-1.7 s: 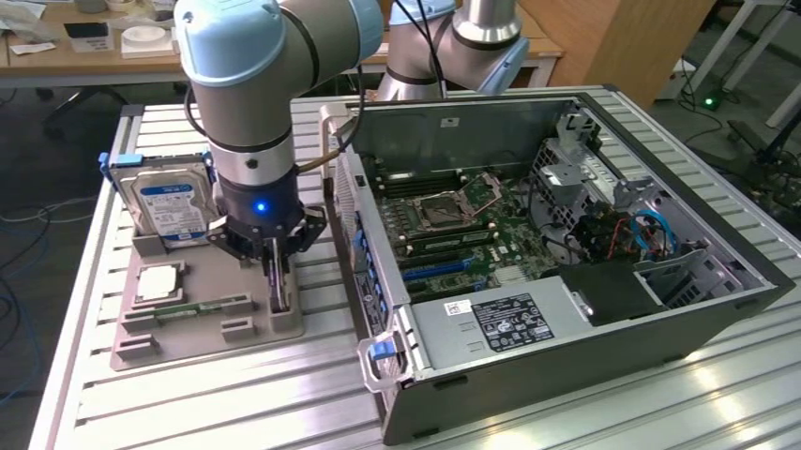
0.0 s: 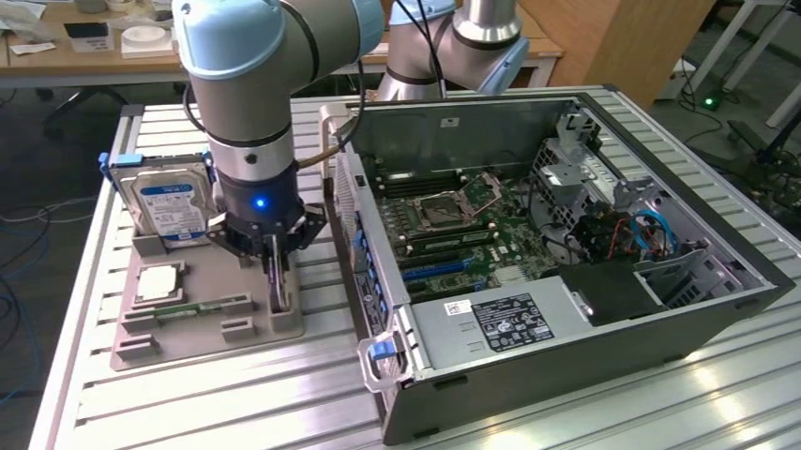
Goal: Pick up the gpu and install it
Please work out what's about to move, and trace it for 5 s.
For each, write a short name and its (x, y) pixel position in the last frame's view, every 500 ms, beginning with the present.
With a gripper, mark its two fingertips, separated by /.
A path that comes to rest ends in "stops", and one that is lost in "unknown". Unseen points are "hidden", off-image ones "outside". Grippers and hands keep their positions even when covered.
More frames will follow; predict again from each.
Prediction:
graphics card: (277, 264) (274, 257) (272, 250) (271, 243) (269, 236) (269, 233) (268, 231) (268, 229) (268, 226) stops
gripper: (283, 266)/(268, 268) (282, 260)/(267, 261) (281, 252)/(266, 254) (280, 243)/(264, 245) (279, 239)/(263, 241) (279, 239)/(263, 241) (279, 235)/(262, 237) (278, 232)/(262, 234) (278, 230)/(261, 232) stops

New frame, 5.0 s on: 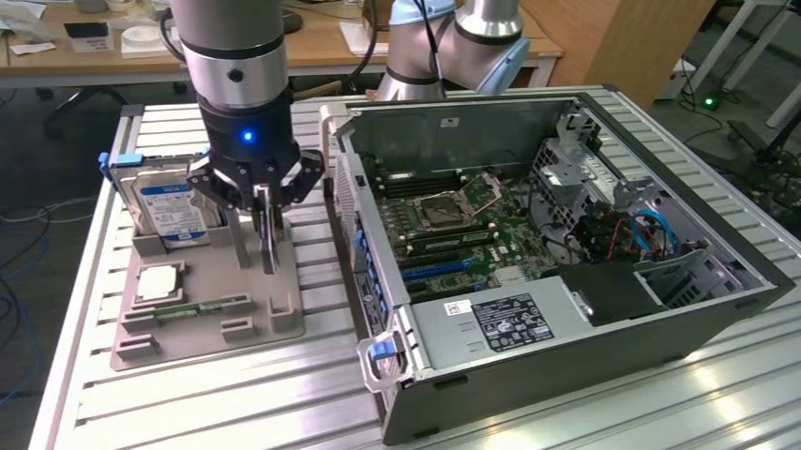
graphics card: (267, 221) (266, 219) (266, 216) (265, 215) (265, 215) (265, 215) (265, 212) (264, 204) (263, 198) (260, 183) (257, 166)
gripper: (277, 225)/(261, 227) (277, 223)/(260, 225) (276, 222)/(260, 223) (276, 221)/(260, 222) (276, 220)/(259, 222) (276, 220)/(260, 222) (276, 218)/(259, 219) (275, 210)/(258, 212) (274, 208)/(257, 209) (272, 193)/(254, 194) (270, 177)/(251, 179)

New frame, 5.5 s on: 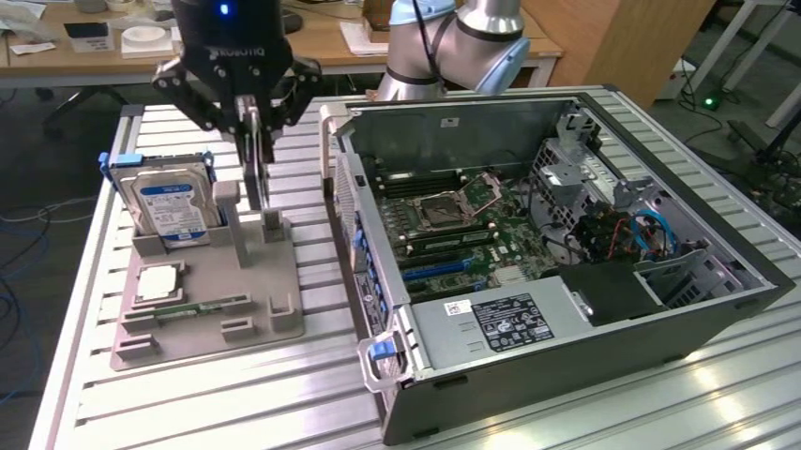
graphics card: (254, 149) (252, 137) (254, 132) (259, 131) (270, 131) (282, 130) (293, 129) (307, 128) (319, 127) (328, 127) (336, 126)
gripper: (267, 160)/(248, 161) (265, 147)/(245, 148) (265, 146)/(245, 147) (272, 145)/(252, 146) (281, 145)/(261, 146) (290, 144)/(271, 145) (303, 143)/(284, 144) (315, 142)/(296, 143) (326, 141)/(307, 142) (335, 141)/(316, 142) (342, 140)/(324, 141)

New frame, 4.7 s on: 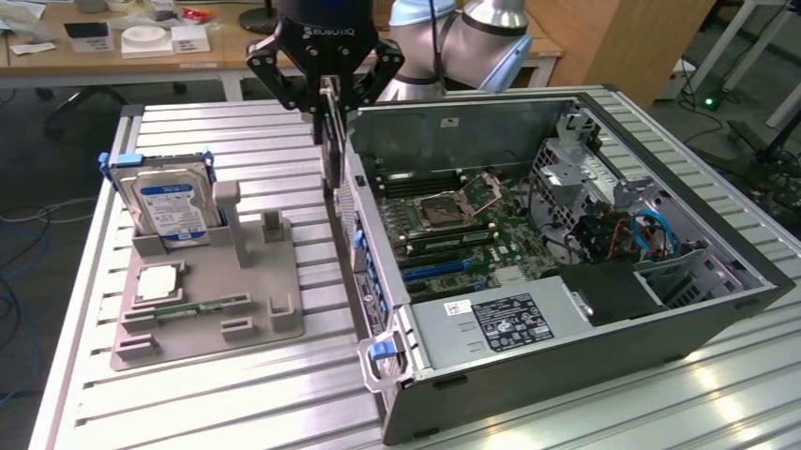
graphics card: (332, 126) (340, 126) (347, 125) (355, 125) (368, 125) (380, 124) (393, 124) (405, 124) (416, 123) (427, 123) (435, 122)
gripper: (338, 140)/(319, 141) (344, 140)/(326, 141) (350, 140)/(332, 141) (358, 139)/(340, 140) (368, 139)/(350, 140) (379, 138)/(361, 139) (392, 137)/(375, 138) (404, 136)/(388, 137) (416, 136)/(399, 137) (424, 136)/(408, 137) (432, 136)/(415, 137)

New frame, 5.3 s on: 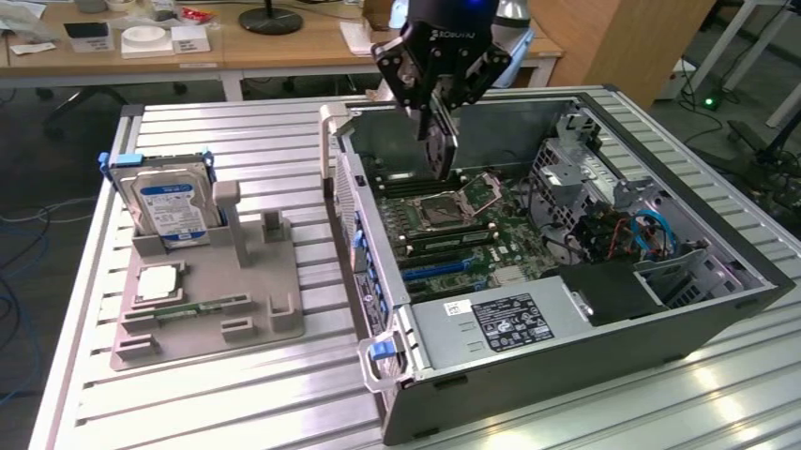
graphics card: (438, 122) (444, 122) (450, 121) (462, 121) (473, 120) (483, 120) (492, 119) (504, 119) (515, 119) stops
gripper: (435, 136)/(419, 137) (440, 137)/(423, 138) (447, 138)/(431, 139) (459, 137)/(443, 138) (471, 136)/(456, 137) (478, 136)/(462, 136) (485, 136)/(470, 136) (500, 135)/(485, 136) (510, 134)/(496, 135) stops

